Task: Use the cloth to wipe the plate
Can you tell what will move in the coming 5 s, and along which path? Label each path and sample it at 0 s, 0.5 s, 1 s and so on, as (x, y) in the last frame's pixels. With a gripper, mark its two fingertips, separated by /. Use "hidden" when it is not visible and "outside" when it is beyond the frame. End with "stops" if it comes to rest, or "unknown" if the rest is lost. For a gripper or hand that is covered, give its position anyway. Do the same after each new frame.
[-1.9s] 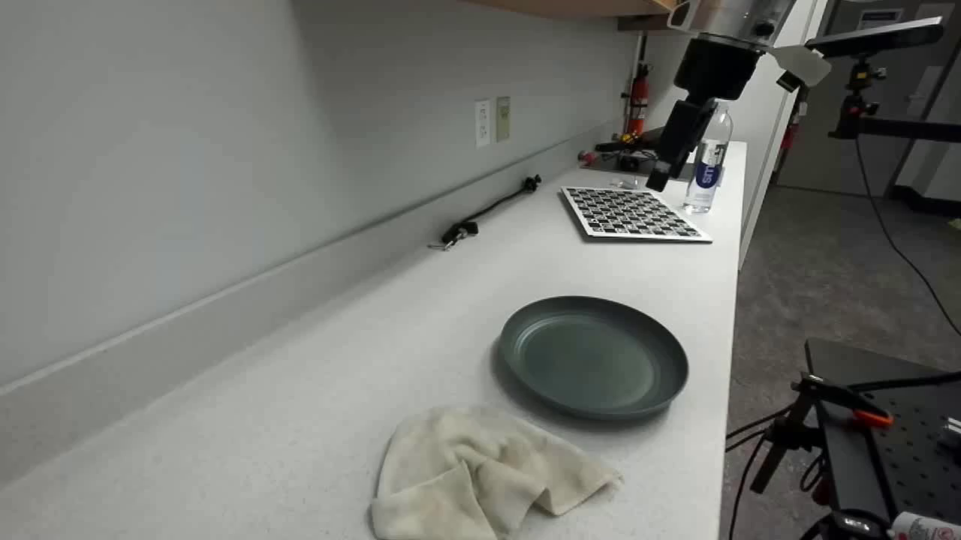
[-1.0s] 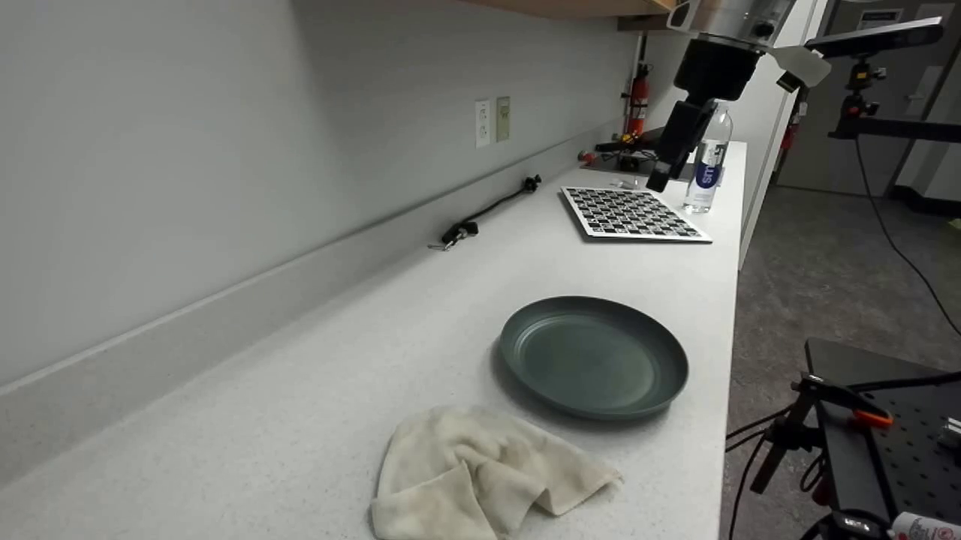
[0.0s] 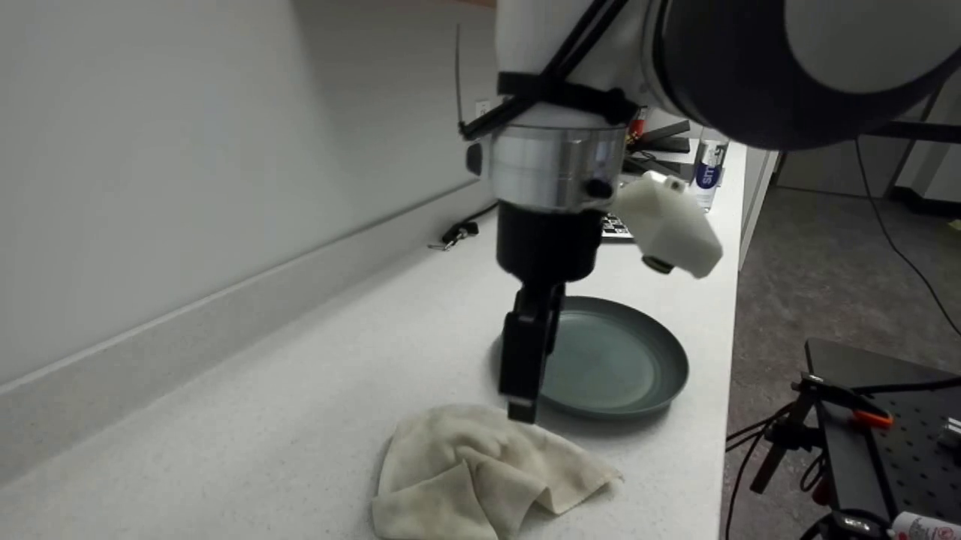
beige cloth: (480, 474) (480, 474) (480, 474) (480, 474) (480, 474) (480, 474) (476, 474) (482, 472) (540, 413) (569, 377) (584, 354)
gripper: (543, 347)/(525, 409) (427, 475)/outside (413, 482)/outside (447, 454)/outside (483, 401)/(453, 476) (492, 426)/(461, 502) (478, 441)/(453, 496) (466, 459)/(460, 472) (526, 403)/(522, 410) (566, 358)/(562, 364) (570, 344)/(566, 350)

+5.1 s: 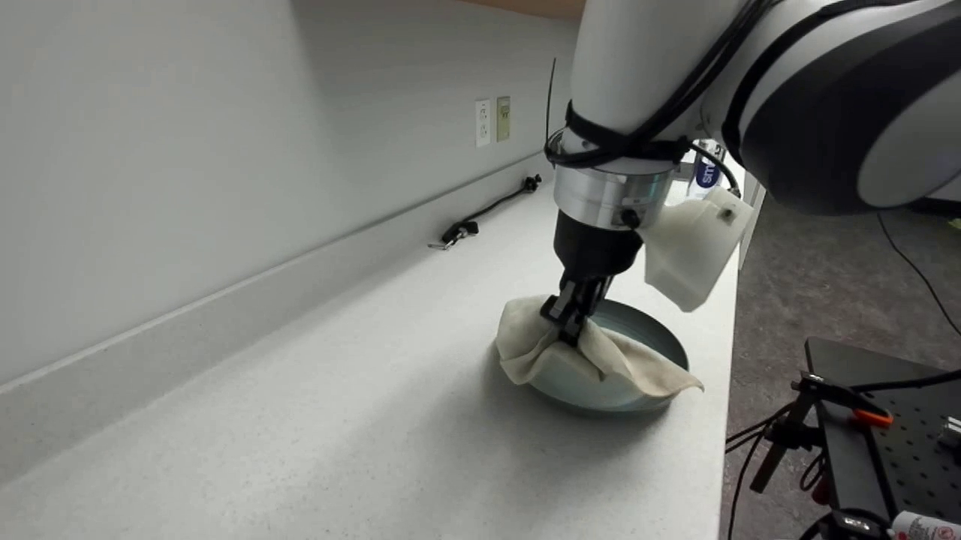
beige cloth: (586, 351) (603, 322) (598, 345) (589, 361) (608, 341) (616, 325) (612, 333) (571, 360) (526, 390) (543, 348) (555, 334)
dark green plate: (593, 357) (593, 357) (593, 357) (594, 356) (602, 342) (610, 328) (610, 328) (580, 348) (545, 370) stops
gripper: (572, 335)/(568, 340) (597, 306)/(594, 310) (581, 337)/(578, 341) (570, 358)/(567, 363) (601, 331)/(598, 336) (617, 302)/(613, 306) (608, 324)/(604, 329) (551, 360)/(547, 365) (509, 389)/(505, 394) (540, 328)/(537, 333) (555, 321)/(551, 325)

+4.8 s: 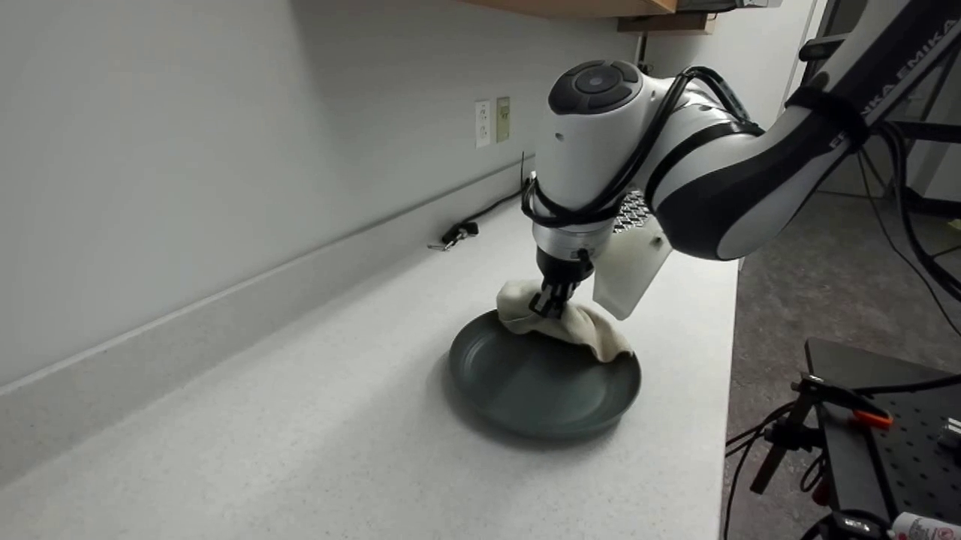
beige cloth: (562, 320) (546, 355) (552, 350) (560, 343) (550, 358) (536, 368) (552, 337) (555, 341) (541, 371) (554, 349) (571, 335)
gripper: (558, 309)/(555, 313) (536, 347)/(533, 351) (523, 353)/(519, 358) (564, 312)/(560, 316) (539, 351)/(536, 355) (514, 385)/(510, 389) (550, 315)/(546, 319) (552, 332)/(549, 336) (519, 376)/(515, 381) (551, 335)/(548, 340) (577, 306)/(574, 311)

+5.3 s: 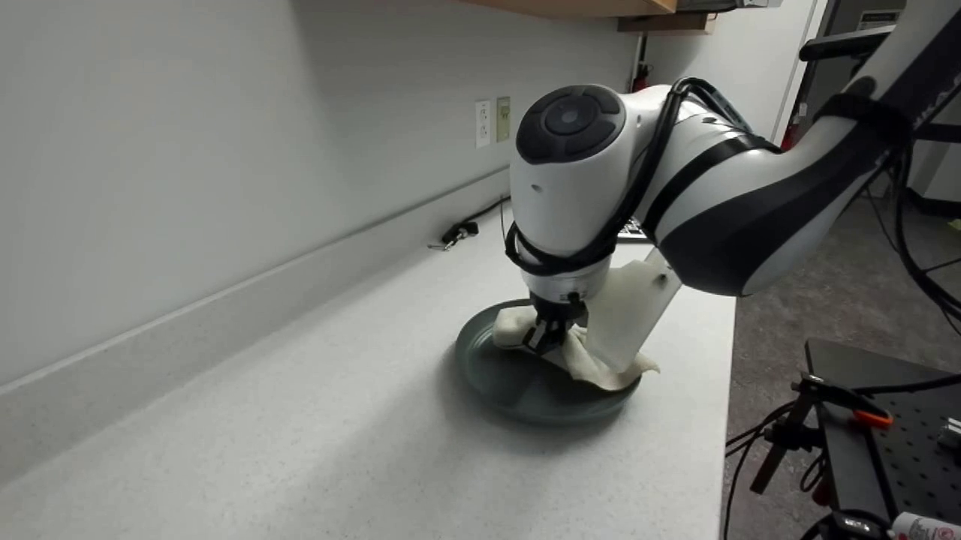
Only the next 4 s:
beige cloth: (572, 347) (521, 365) (471, 383) (424, 406) (439, 482) (441, 492) stops
gripper: (561, 334)/(557, 339) (508, 366)/(504, 371) (445, 353)/(441, 358) (425, 387)/(410, 406) (443, 374)/(405, 427) (500, 316)/(472, 368) (550, 268)/(525, 317) (583, 253)/(556, 300) (586, 254)/(559, 300)

